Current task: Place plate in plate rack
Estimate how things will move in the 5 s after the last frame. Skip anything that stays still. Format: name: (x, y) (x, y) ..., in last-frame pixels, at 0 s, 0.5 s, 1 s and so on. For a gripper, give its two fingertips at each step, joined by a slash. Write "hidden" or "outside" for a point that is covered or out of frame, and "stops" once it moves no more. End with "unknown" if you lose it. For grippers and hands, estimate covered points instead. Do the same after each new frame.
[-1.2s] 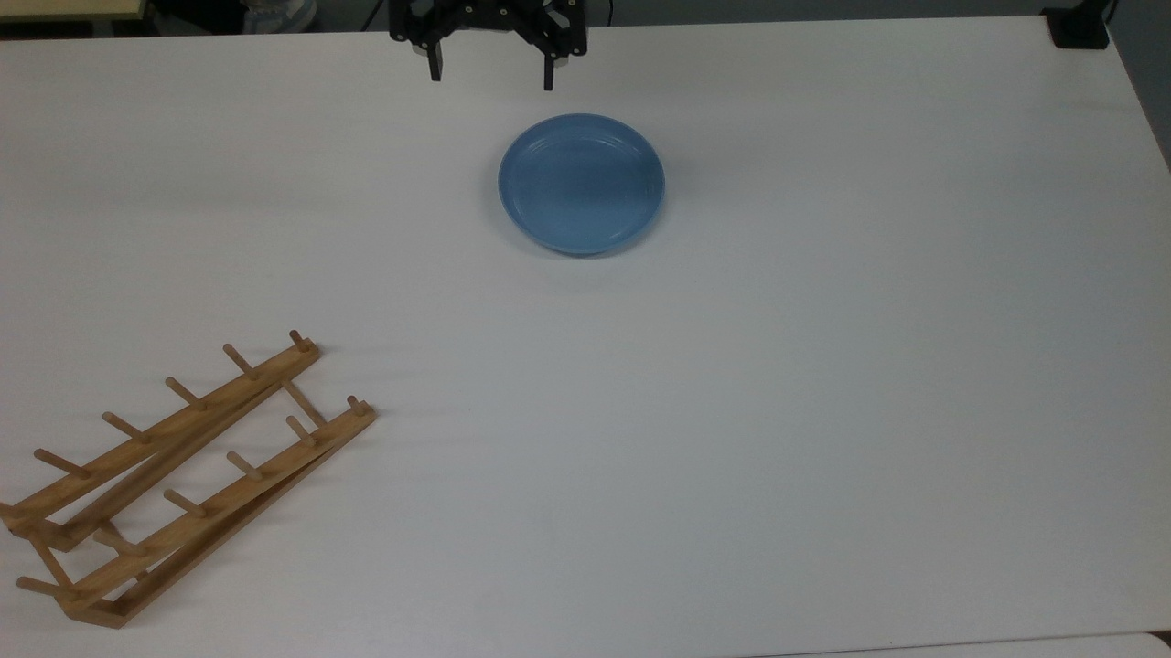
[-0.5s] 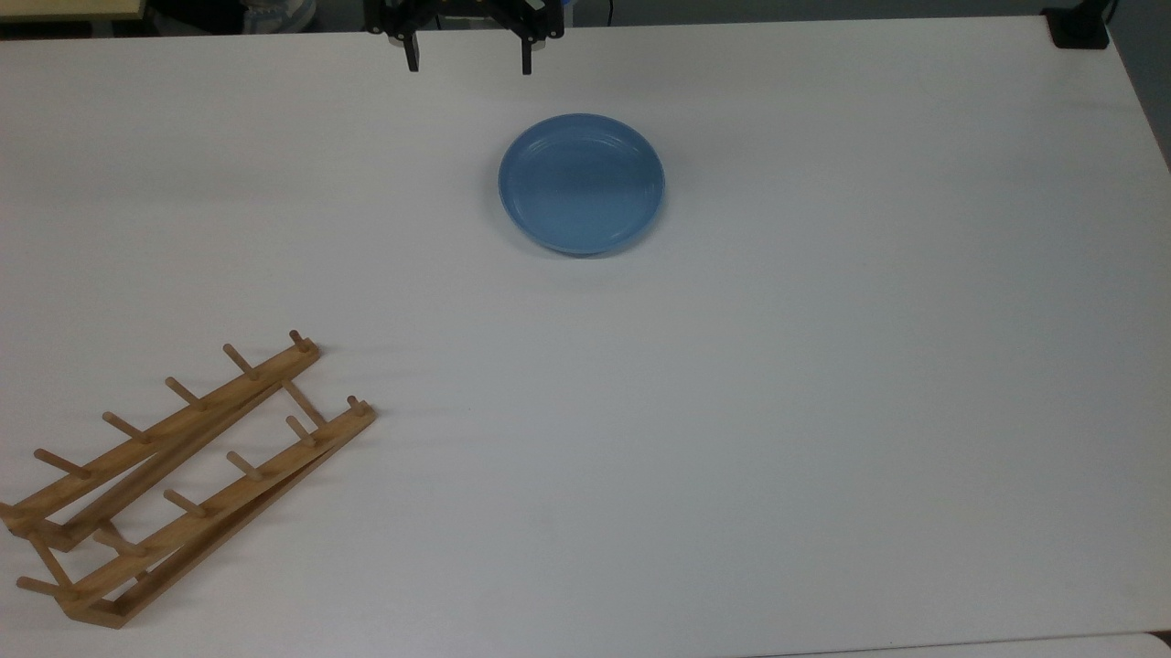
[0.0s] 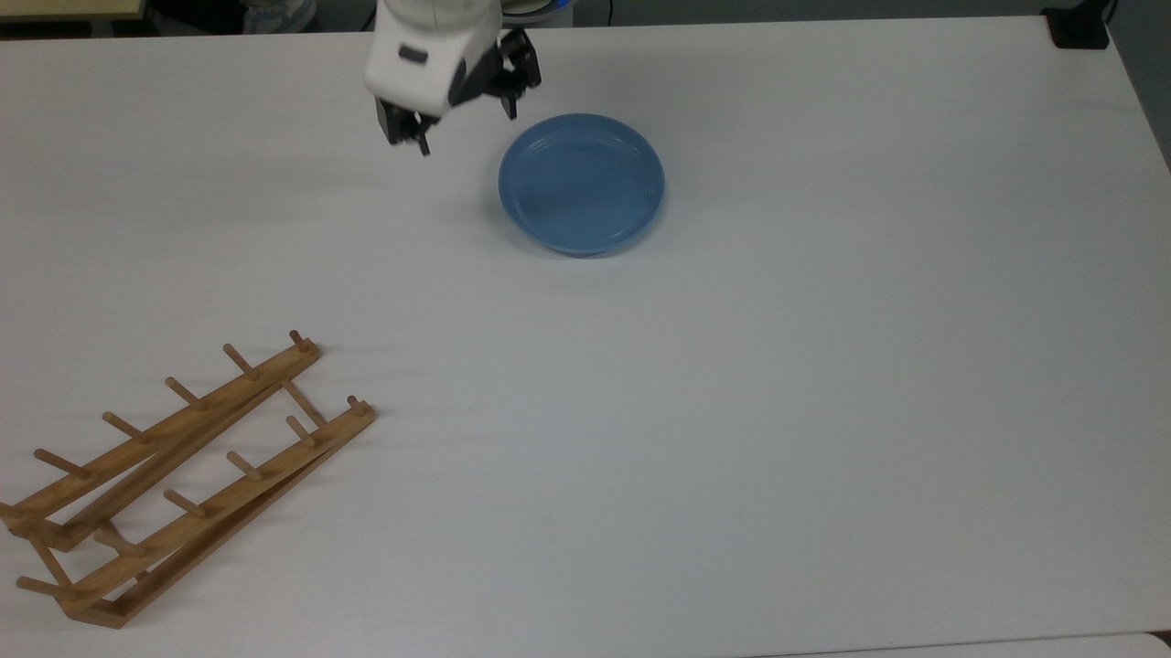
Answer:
blue plate: (582, 185) (582, 185) (582, 185) (580, 188) (548, 207) (389, 244) (240, 324) (133, 364) (107, 375) (93, 385) (107, 399)
gripper: (426, 153)/(506, 120) (448, 217)/(503, 189) (481, 215)/(507, 204) (499, 216)/(512, 212) (479, 222)/(483, 221) (287, 215)/(292, 215) (103, 271)/(108, 272) (16, 302)/(22, 303) outside outside (2, 323)/(7, 325)

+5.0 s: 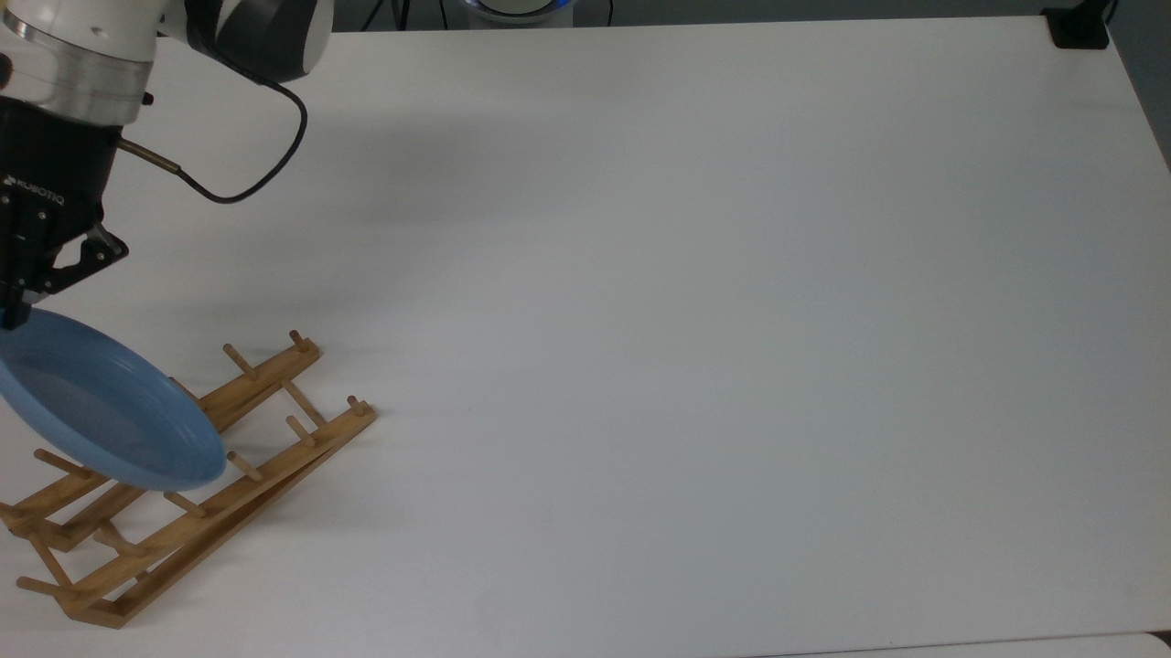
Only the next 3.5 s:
blue plate: (106, 398) (115, 411) (114, 416) (131, 423) (159, 435) stops
gripper: (1, 322)/(6, 324) (16, 341)/(21, 343) (8, 346)/(17, 350) outside/(43, 357) outside/(89, 358) (77, 265)/(187, 314) (324, 172)/(427, 205) (377, 70)/(479, 87)

